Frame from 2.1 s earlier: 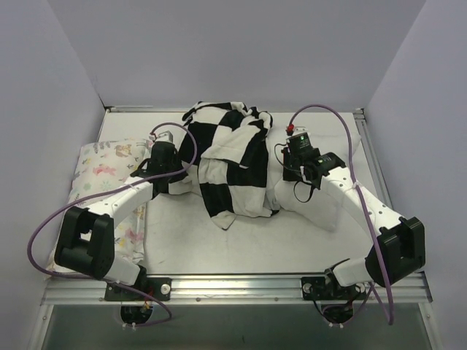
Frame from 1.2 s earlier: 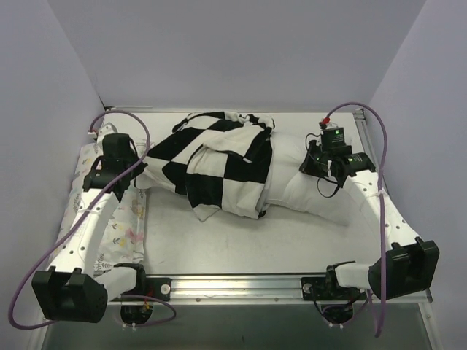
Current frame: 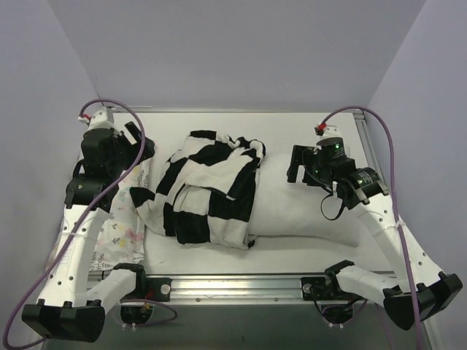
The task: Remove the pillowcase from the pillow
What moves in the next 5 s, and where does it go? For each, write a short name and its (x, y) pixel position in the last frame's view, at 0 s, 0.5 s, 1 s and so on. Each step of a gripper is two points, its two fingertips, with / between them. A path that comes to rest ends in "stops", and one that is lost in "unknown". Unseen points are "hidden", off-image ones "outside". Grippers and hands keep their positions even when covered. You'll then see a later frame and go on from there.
black and white checkered pillowcase: (204, 191) (204, 191) (206, 191) (192, 190) (164, 188) (176, 188) (187, 187) (199, 187) (201, 176) (203, 172) (205, 170)
white pillow: (273, 195) (271, 194) (270, 192) (256, 187) (228, 181) (237, 178) (246, 174) (256, 170) (264, 173) (275, 179) (280, 182)
robot's left gripper: (131, 153)/(153, 142) (197, 158)/(218, 157) (203, 154)/(203, 154) (148, 139)/(148, 139) (108, 143)/(108, 143) (154, 148)/(154, 148) (173, 154)/(176, 153) (182, 153)/(208, 155) (198, 212)/(223, 218) (172, 182)/(172, 182) (169, 172)/(176, 171)
robot's right gripper: (288, 172)/(314, 174) (271, 184)/(272, 184) (274, 180)/(275, 181) (300, 170)/(301, 170) (330, 166)/(330, 166) (262, 182)/(285, 179) (248, 186)/(248, 186) (268, 181)/(269, 181) (273, 172)/(274, 171) (284, 167)/(284, 167) (288, 165)/(288, 165)

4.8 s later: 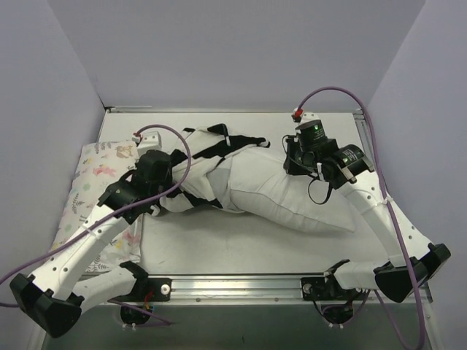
black and white checkered pillowcase: (203, 167) (210, 177) (204, 179) (206, 194) (206, 206) (210, 194) (209, 189) (203, 189) (195, 189) stops
white pillow: (276, 183) (287, 180) (287, 179) (292, 197) (282, 198) (279, 195) (278, 191) (279, 185) (278, 182) stops
robot's left gripper: (165, 175)/(165, 175) (184, 173)/(213, 179) (203, 193)/(221, 199) (231, 190)/(231, 190) (222, 147)/(222, 147) (210, 116)/(236, 119) (239, 171)/(263, 178) (250, 180)/(250, 180) (175, 169)/(175, 169) (186, 181)/(186, 181) (188, 178)/(188, 178)
robot's right gripper: (286, 165)/(286, 165) (290, 166)/(290, 166) (291, 167)/(291, 167) (302, 165)/(303, 165) (280, 164)/(286, 164) (281, 124)/(308, 128) (282, 192)/(309, 193) (290, 188)/(291, 188) (305, 177)/(305, 177) (267, 180)/(292, 177) (252, 193)/(253, 192)

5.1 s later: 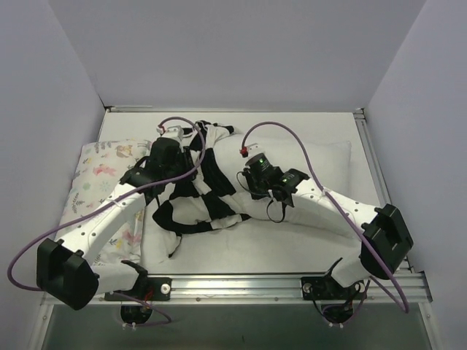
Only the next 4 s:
black and white checkered pillowcase: (196, 189) (198, 185) (200, 182) (194, 178) (195, 187) (211, 192) (218, 195) stops
white pillow: (277, 182) (282, 183) (287, 184) (287, 187) (293, 184) (293, 176) (285, 179) stops
robot's left gripper: (188, 173)/(198, 172) (211, 189)/(238, 191) (207, 186)/(207, 186) (165, 173)/(165, 173) (167, 180)/(167, 180) (187, 197)/(187, 197) (186, 202)/(200, 198) (186, 193)/(203, 193) (186, 195)/(203, 199)
robot's right gripper: (251, 190)/(252, 190) (250, 185)/(250, 185) (261, 178)/(261, 178) (287, 168)/(288, 168) (304, 165)/(305, 165) (312, 135)/(313, 135) (273, 162)/(283, 164) (282, 167)/(305, 170) (293, 191)/(317, 194)

